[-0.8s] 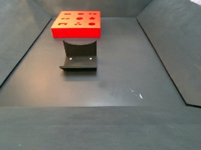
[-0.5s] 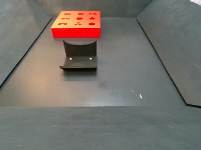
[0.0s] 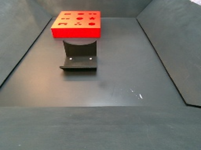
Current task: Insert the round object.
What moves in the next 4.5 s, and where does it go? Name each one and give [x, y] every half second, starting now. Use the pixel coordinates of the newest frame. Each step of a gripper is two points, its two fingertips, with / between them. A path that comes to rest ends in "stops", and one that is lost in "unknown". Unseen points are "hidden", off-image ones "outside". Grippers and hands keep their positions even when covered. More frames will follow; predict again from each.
green cylindrical peg: hidden hidden hidden [85, 1] [81, 3] [79, 2] [78, 3] [77, 6] [79, 9] [80, 12]
robot gripper: outside outside outside outside outside outside outside [72, 3]/[80, 3] [75, 5]/[83, 5] [75, 9]/[83, 9]

